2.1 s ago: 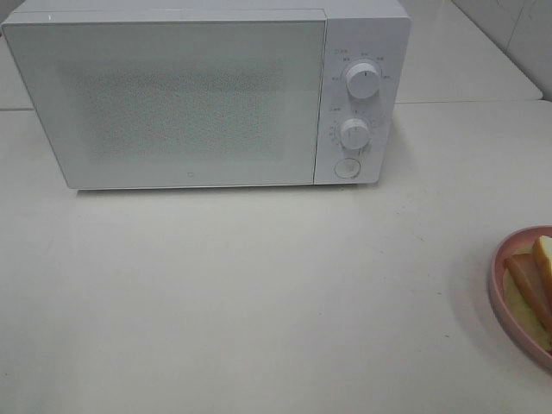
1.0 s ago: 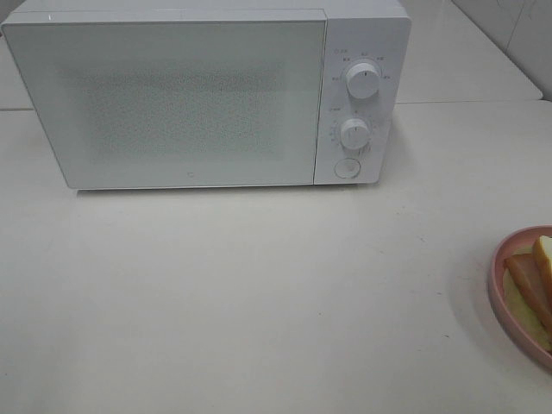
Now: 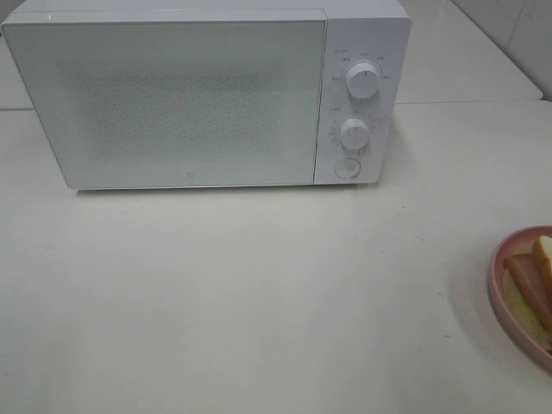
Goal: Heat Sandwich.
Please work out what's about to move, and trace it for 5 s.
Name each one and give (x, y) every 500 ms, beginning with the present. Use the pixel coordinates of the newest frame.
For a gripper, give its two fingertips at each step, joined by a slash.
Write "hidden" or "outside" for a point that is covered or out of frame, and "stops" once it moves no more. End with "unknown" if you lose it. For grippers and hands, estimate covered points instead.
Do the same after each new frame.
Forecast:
black robot gripper: outside outside (475, 75)/(485, 72) (417, 110)/(426, 107) (375, 148)/(384, 146) (356, 171)/(364, 169) (362, 164)/(369, 167) (368, 188)/(371, 194) (369, 206)/(369, 214) (356, 197)/(356, 205) (346, 172)/(346, 179)

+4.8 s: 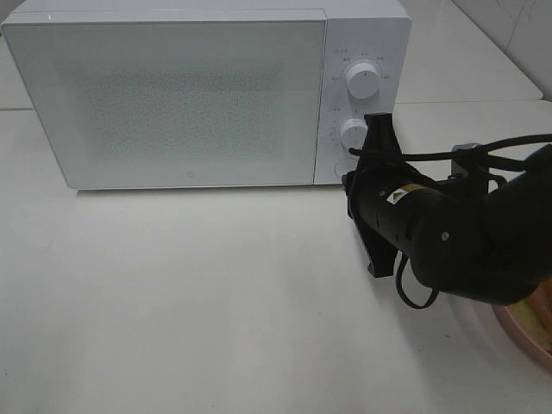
white microwave door: (177, 105) (177, 105) (177, 105) (177, 105) (177, 105) (166, 126) (154, 151) (95, 189) (72, 202) stops
black robot gripper: (347, 175)/(347, 182) (344, 167)/(344, 174) (346, 166)/(346, 172) (346, 165)/(346, 172) (347, 165)/(347, 172) (346, 164)/(346, 171) (344, 164)/(344, 171) (345, 164)/(345, 171) (347, 164)/(347, 171) (346, 169)/(347, 176) (350, 181)/(352, 187)

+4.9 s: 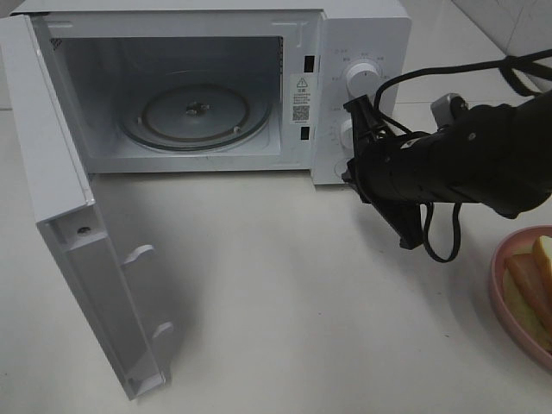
black robot gripper: (346, 173)/(348, 180) (367, 210)/(372, 214) (408, 253)/(414, 255) (422, 285)/(464, 270) (435, 296)/(506, 271) (457, 299)/(538, 277) (452, 309)/(540, 290) (448, 326)/(532, 305) (445, 343)/(524, 321) (478, 335)/(510, 323) (495, 326)/(511, 317)

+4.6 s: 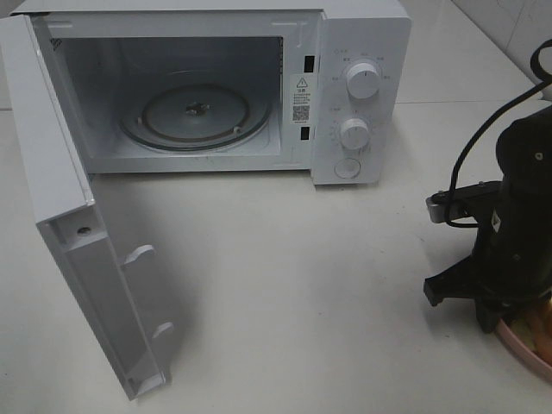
pink plate with sandwich: (550, 308) (550, 298) (550, 289) (550, 278) (550, 264) (547, 247) (528, 228) (484, 213) (424, 200) (379, 192) (350, 192)
black robot gripper: (488, 331)/(505, 323) (497, 324)/(512, 316) (505, 317)/(519, 309) (508, 319)/(520, 309) (503, 312)/(515, 300) (505, 292)/(516, 279) (503, 273)/(512, 260) (487, 257)/(492, 243) (456, 244)/(459, 229) (429, 235)/(431, 219) (411, 231)/(412, 215)

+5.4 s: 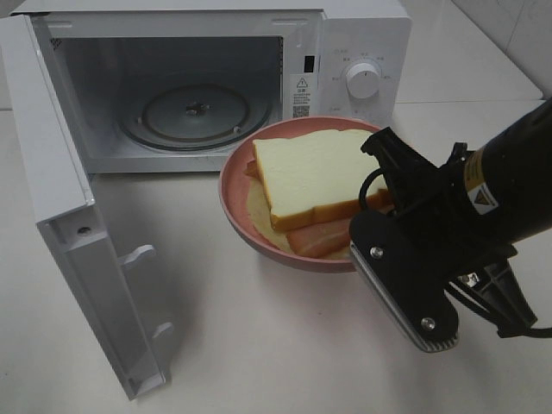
pink plate with sandwich: (319, 193) (287, 214) (261, 197) (235, 179) (212, 163) (188, 147) (164, 131) (158, 116) (163, 105) (168, 101) (174, 105)
black robot gripper: (392, 225)/(393, 210) (376, 241)/(377, 225) (343, 223)/(344, 207) (310, 204)/(310, 190) (281, 184)/(281, 170) (252, 164)/(252, 151) (223, 143)/(223, 131) (210, 128)/(210, 116) (210, 118)/(210, 107) (207, 115)/(207, 105) (206, 123)/(207, 109)

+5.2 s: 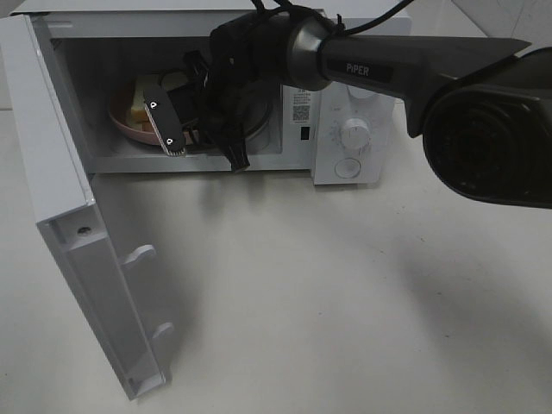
black robot gripper: (206, 129)/(208, 111) (219, 138)/(218, 108) (232, 148)/(228, 104) (254, 168)/(243, 103) (279, 198)/(263, 108) (308, 211)/(295, 112) (333, 222)/(341, 132) (357, 232)/(387, 151) (406, 254)/(457, 179) (445, 272)/(509, 200) outside

